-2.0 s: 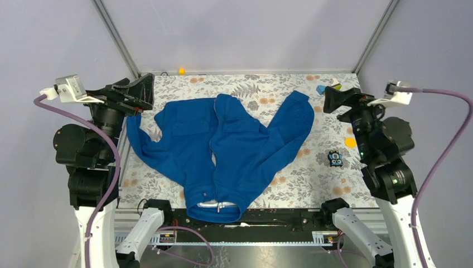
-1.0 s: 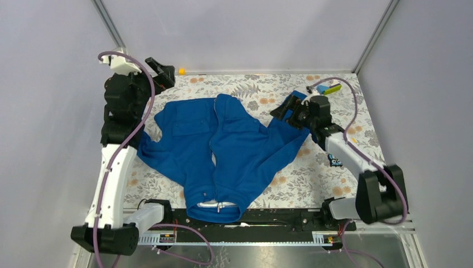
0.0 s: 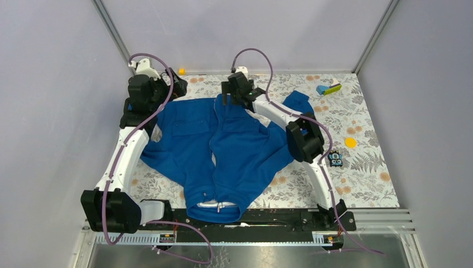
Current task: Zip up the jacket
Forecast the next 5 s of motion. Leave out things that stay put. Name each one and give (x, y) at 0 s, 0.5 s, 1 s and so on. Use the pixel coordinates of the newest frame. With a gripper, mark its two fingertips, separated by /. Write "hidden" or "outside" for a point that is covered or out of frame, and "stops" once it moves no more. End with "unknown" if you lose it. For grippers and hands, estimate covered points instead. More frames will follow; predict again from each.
robot's left gripper: (166, 88)/(186, 82) (163, 89)/(181, 81) (164, 89)/(183, 82) (167, 90)/(185, 82) (172, 92)/(188, 84) (185, 99)/(199, 91) (191, 99)/(203, 90) (191, 99)/(202, 90) (190, 99)/(202, 90) (194, 105)/(206, 96) (207, 100)/(218, 93)
robot's right gripper: (226, 100)/(244, 98) (229, 109)/(242, 106) (226, 108)/(243, 105) (216, 93)/(233, 91) (224, 103)/(228, 102) (229, 104)/(229, 104) (217, 99)/(229, 97) (217, 107)/(232, 102) (225, 104)/(225, 104) (231, 102)/(231, 102) (237, 100)/(237, 100)

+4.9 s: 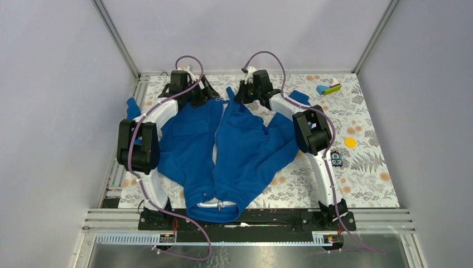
robot's left gripper: (206, 102)/(218, 95) (215, 102)/(225, 97) (210, 99)/(221, 96) (213, 100)/(221, 99) (219, 99)/(220, 99) (217, 102)/(217, 102) (216, 97)/(216, 97) (213, 96)/(214, 96) (211, 95)/(214, 95) (191, 93)/(198, 88) (182, 100)/(189, 92)
robot's right gripper: (236, 99)/(236, 99) (247, 103)/(248, 103) (248, 103)/(248, 103) (247, 103)/(252, 103) (242, 95)/(256, 92) (231, 98)/(236, 98) (223, 97)/(228, 98) (221, 102)/(225, 103) (221, 102)/(221, 102) (216, 102)/(216, 102) (204, 111)/(204, 111)

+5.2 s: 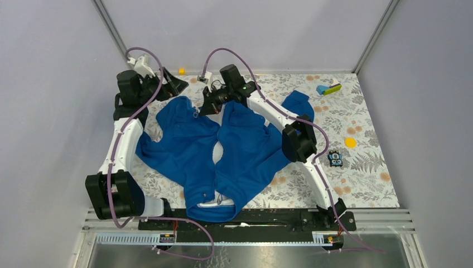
robot's left gripper: (175, 87)/(187, 83) (181, 107)/(196, 111) (187, 103)/(199, 110) (191, 111)/(199, 117) (191, 112)/(198, 116) (193, 111)/(195, 113) (194, 111)/(194, 111) (191, 110)/(201, 116) (190, 106)/(200, 113) (192, 106)/(201, 115) (197, 111)/(199, 113)

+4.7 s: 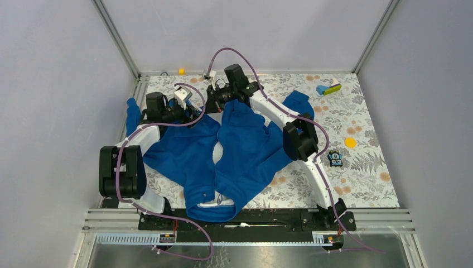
robot's left gripper: (194, 109)/(202, 117) (197, 112)/(198, 113) (197, 112)/(198, 112) (203, 109)/(203, 109) (203, 108)/(203, 108) (203, 108)/(203, 108) (204, 108)/(204, 108) (209, 115)/(209, 115) (205, 124)/(205, 124) stops
robot's right gripper: (202, 114)/(202, 114) (202, 114)/(202, 114) (203, 111)/(206, 108) (220, 87)/(231, 84) (231, 87)/(239, 87) (230, 90)/(235, 90) (225, 97)/(225, 97) (224, 97)/(224, 97) (220, 118)/(220, 118) stops

